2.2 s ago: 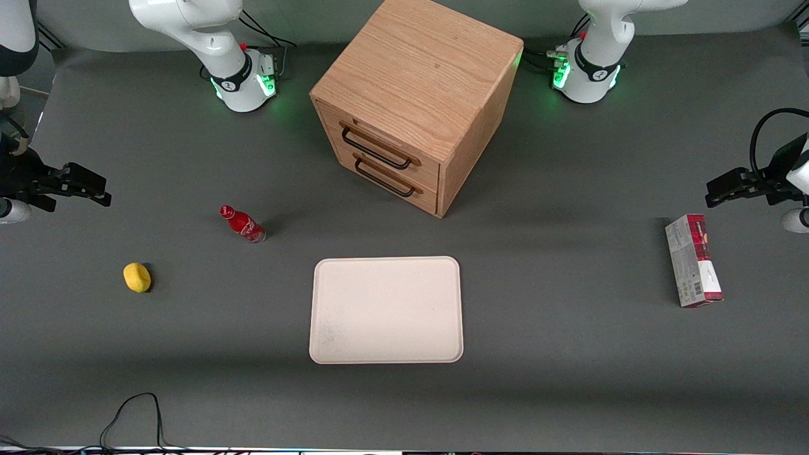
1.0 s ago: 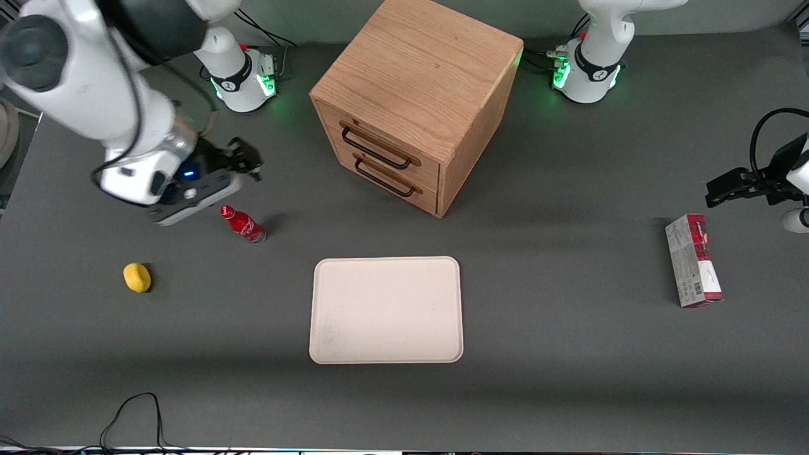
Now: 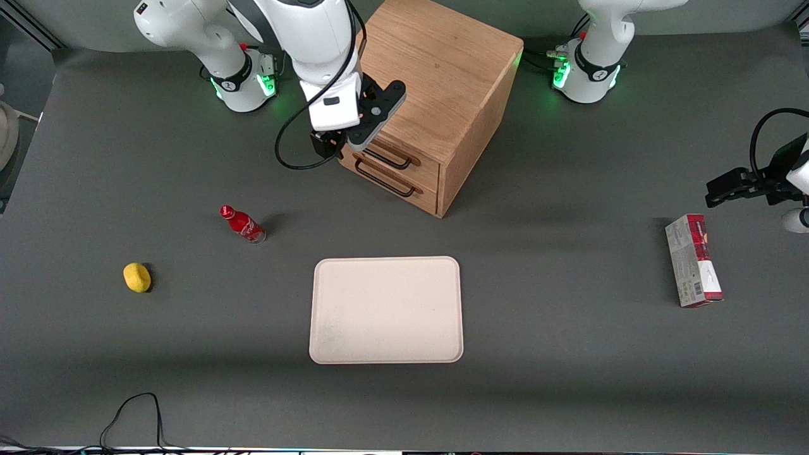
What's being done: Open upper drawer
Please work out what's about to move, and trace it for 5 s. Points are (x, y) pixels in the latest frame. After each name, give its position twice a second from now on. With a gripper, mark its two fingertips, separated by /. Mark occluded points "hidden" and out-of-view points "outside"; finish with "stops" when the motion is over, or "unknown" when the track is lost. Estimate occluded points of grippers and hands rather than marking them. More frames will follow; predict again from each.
upper wooden drawer: (412, 94) (412, 94) (412, 94) (412, 94) (412, 94) (412, 94) (412, 94) (412, 94) (408, 99) (397, 116) (387, 132)
gripper: (340, 155)/(368, 121) (341, 162)/(365, 126) (346, 168)/(369, 132) (352, 179)/(374, 145) (353, 182)/(374, 149) (353, 186)/(373, 153) (353, 190)/(373, 157) (355, 193)/(374, 160) (353, 195)/(373, 162) (340, 210)/(360, 177) (327, 225)/(348, 192)

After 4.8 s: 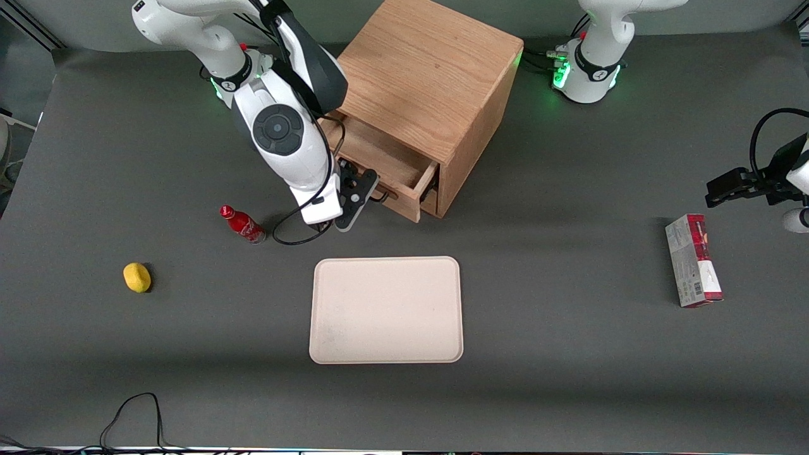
upper wooden drawer: (389, 128) (382, 139) (372, 154) (366, 163) (358, 175) (355, 180) (351, 186) stops
gripper: (330, 222)/(350, 188) (322, 235)/(343, 201) (310, 250)/(333, 217) (305, 259)/(329, 226) (294, 272)/(320, 239) (293, 275)/(319, 242) (285, 281)/(312, 248) (254, 270)/(288, 234) (182, 233)/(232, 210) (94, 228)/(146, 220) (71, 213)/(123, 208)

